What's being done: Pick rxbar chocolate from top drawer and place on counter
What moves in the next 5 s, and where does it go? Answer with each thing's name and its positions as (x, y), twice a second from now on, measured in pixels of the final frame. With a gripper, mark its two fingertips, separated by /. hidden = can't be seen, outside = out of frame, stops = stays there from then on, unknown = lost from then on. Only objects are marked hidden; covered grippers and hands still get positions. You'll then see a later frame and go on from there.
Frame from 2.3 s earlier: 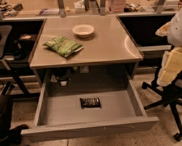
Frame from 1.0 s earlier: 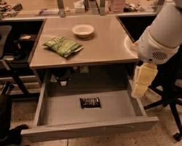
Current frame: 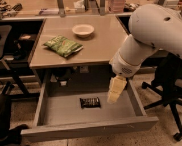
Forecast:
robot gripper with yellow fingers: (111, 102)/(110, 62) (107, 103)/(107, 65) (97, 107)/(99, 73) (96, 108)/(98, 74) (94, 108)/(98, 76) (93, 108)/(99, 78) (94, 108)/(100, 79) (91, 110)/(98, 82) (88, 110)/(95, 84) (88, 112)/(94, 85) (87, 114)/(93, 87)

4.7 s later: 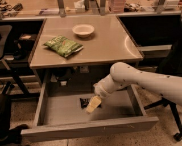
black RXBAR chocolate bar: (90, 103) (90, 103) (90, 103) (90, 103) (91, 103) (92, 104) (92, 104) (93, 101) (94, 98) (97, 96) (103, 91)
grey wooden drawer: (89, 105) (89, 105) (89, 105) (89, 106) (89, 108) (90, 110) stops
robot gripper with yellow fingers: (88, 113)/(94, 86) (87, 115)/(93, 88) (87, 116)/(93, 90) (87, 116)/(93, 92) (87, 112)/(91, 94) (87, 108)/(90, 97) (87, 106)/(89, 98) (87, 103)/(90, 94) (88, 99)/(90, 91) (91, 96)/(93, 88) (97, 90)/(98, 83)

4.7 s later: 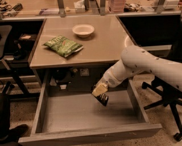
black RXBAR chocolate bar: (100, 95) (105, 88) (109, 79) (112, 69) (113, 60) (113, 58) (113, 53) (113, 48) (110, 46) (105, 46) (104, 46)
robot gripper with yellow fingers: (93, 95)/(95, 87) (98, 87)/(100, 80) (102, 78)/(104, 72) (105, 69)/(107, 62) (106, 59)/(108, 53) (106, 57)/(108, 51) (106, 52)/(108, 45) (106, 46)/(108, 40) (103, 44)/(105, 38) (99, 45)/(100, 39) (98, 45)/(99, 39)

